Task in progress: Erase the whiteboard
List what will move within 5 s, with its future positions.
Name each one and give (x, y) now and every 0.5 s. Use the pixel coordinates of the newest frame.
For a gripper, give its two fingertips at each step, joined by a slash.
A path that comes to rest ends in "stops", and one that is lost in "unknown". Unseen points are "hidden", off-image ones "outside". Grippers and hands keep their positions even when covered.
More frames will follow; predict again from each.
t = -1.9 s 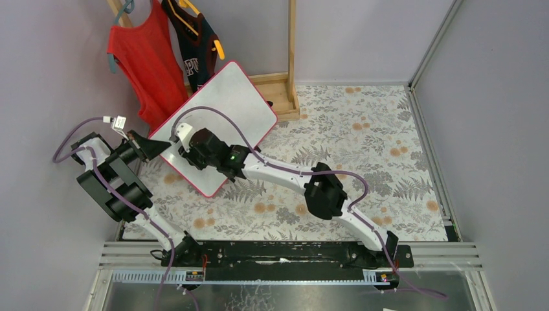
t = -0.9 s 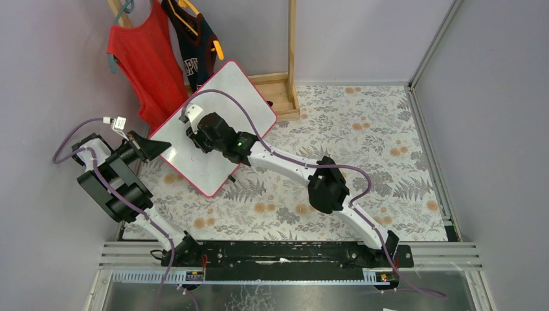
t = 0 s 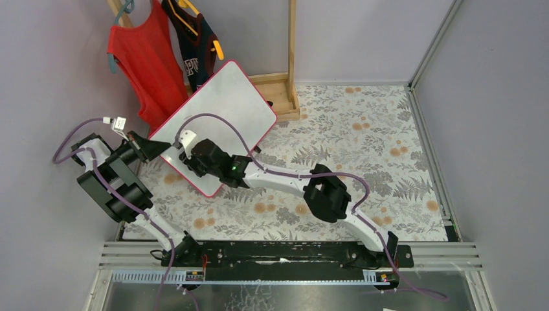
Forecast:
robot's right gripper: (187, 166)/(191, 162) (202, 171)/(206, 168) (212, 158)/(216, 155) (197, 144)/(201, 140) (188, 153)/(192, 149) (191, 156)/(195, 152) (205, 170)/(208, 166) (204, 169)/(207, 166) (195, 162)/(198, 158) (180, 146)/(183, 142) (183, 141)/(186, 137)

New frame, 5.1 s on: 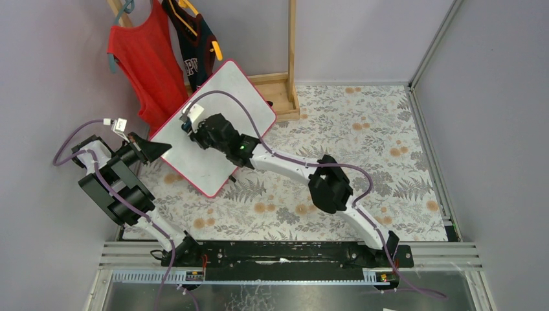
blue eraser: (187, 128) hidden hidden hidden hidden (350, 160) stops
robot's right gripper: (190, 134)/(194, 130) (247, 123)/(251, 121) (323, 112)/(328, 112) (361, 150)/(366, 151) (355, 155)/(360, 157) (347, 156)/(352, 157) (346, 160)/(351, 161) (341, 158)/(356, 161) (339, 147)/(361, 152) stops

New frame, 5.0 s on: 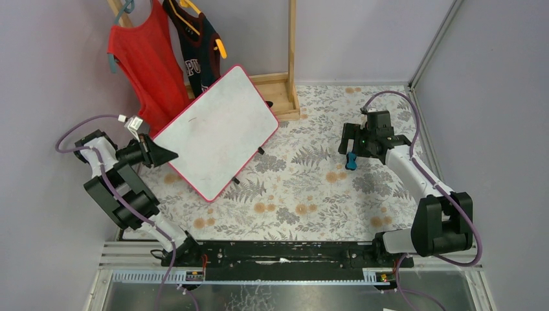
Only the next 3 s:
robot's left gripper: (175, 153)/(177, 154) (173, 151)/(176, 153) (156, 155)/(161, 157) (142, 167)/(149, 167) (141, 179)/(147, 177) (146, 175)/(153, 172) (145, 168)/(153, 165)
robot's right gripper: (338, 149)/(360, 154) (338, 149)/(360, 154) (337, 149)/(359, 154) (337, 150)/(359, 155) (338, 154)/(360, 159) (340, 159)/(363, 165) (341, 157)/(363, 163)

